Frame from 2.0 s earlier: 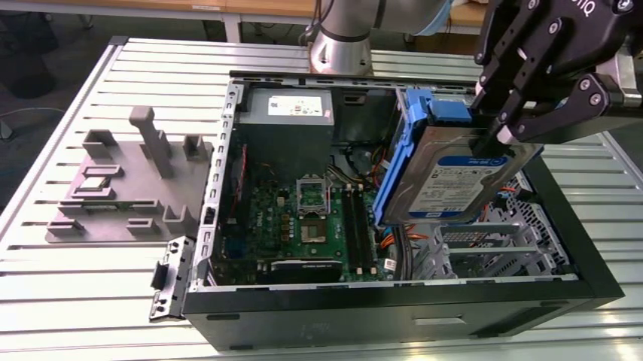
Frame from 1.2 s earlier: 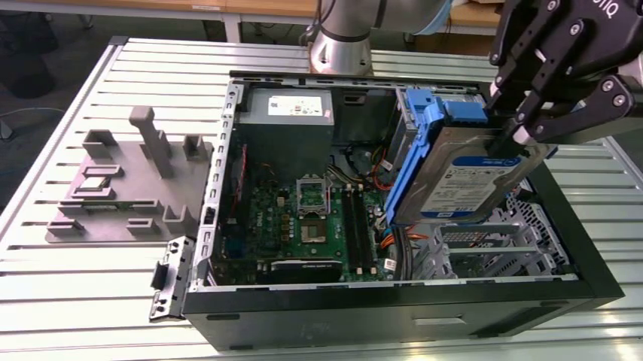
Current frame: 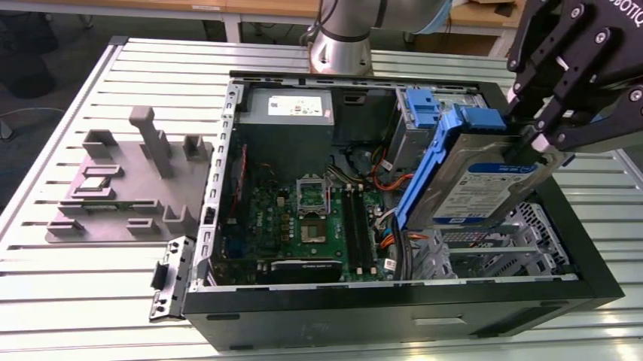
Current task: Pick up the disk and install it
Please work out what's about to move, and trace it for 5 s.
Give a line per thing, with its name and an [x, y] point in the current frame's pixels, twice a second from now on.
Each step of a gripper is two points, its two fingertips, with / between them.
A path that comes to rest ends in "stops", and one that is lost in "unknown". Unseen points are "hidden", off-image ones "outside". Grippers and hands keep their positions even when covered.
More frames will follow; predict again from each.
hard disk in blue caddy: [482, 172] [495, 175] [510, 177] [522, 180] [530, 184] [535, 189] [536, 191] [536, 192] [535, 194] [532, 194] [530, 195]
black two-finger gripper: [505, 137]/[512, 158] [522, 140]/[529, 161] [539, 142]/[547, 163] [553, 145]/[561, 166] [563, 150]/[572, 171] [568, 155]/[577, 177] [569, 158]/[578, 180] [568, 160]/[577, 182] [566, 161]/[575, 183] [562, 163]/[571, 185] [559, 164]/[568, 186]

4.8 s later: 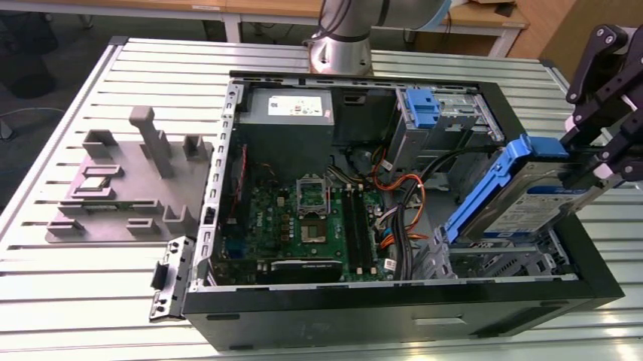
hard disk in blue caddy: [530, 195] [528, 196] [526, 197] [525, 197] [521, 202] [518, 206] [513, 211] [508, 216] [504, 220] [500, 225] [496, 229]
black two-finger gripper: [560, 163]/[569, 186] [557, 165]/[566, 187] [555, 166]/[563, 188] [554, 167]/[562, 189] [549, 172]/[557, 195] [543, 179]/[551, 201] [538, 185]/[545, 206] [532, 191]/[539, 212] [526, 197]/[533, 216] [519, 202]/[526, 221] [513, 203]/[524, 224]

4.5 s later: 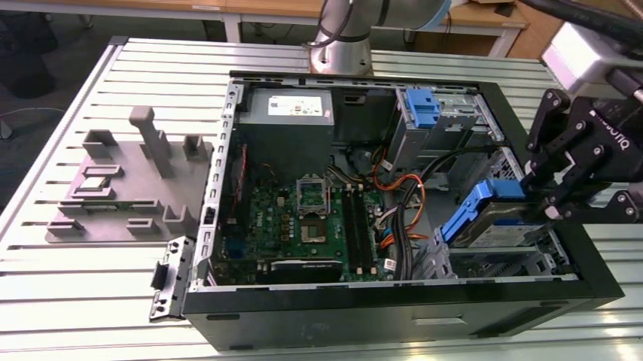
hard disk in blue caddy: [500, 225] [496, 229] [491, 234] [487, 239] [483, 243] [481, 248] stops
black two-finger gripper: [519, 202]/[526, 221] [513, 203]/[524, 224] [507, 204]/[522, 227] [501, 205]/[520, 230] [497, 205]/[517, 232] [496, 204]/[515, 234] [495, 204]/[513, 237] [493, 206]/[510, 239] stops

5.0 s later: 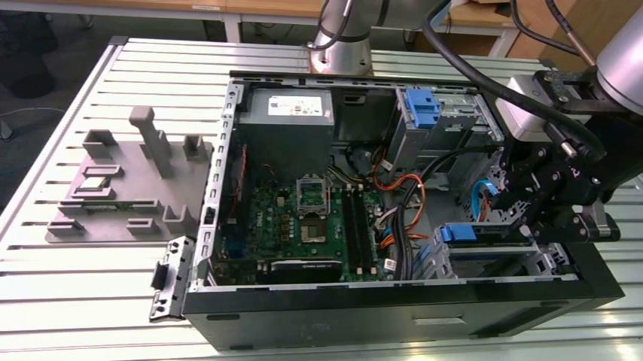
black two-finger gripper: [490, 206]/[507, 238] [492, 205]/[508, 236] [493, 204]/[509, 235] [494, 203]/[510, 233] [495, 202]/[511, 232] [495, 199]/[511, 228] [495, 197]/[510, 224] [495, 194]/[509, 220] [494, 193]/[508, 217] stops

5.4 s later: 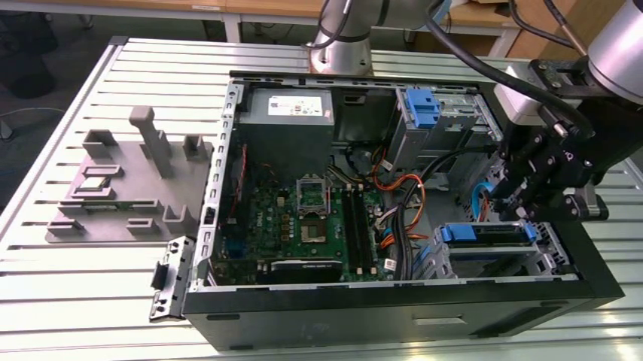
black two-finger gripper: [491, 196]/[502, 216] [493, 203]/[499, 213] [493, 207]/[497, 213] [493, 208]/[497, 214] [493, 212]/[497, 218] [491, 216]/[495, 222] [489, 217]/[493, 224] stops

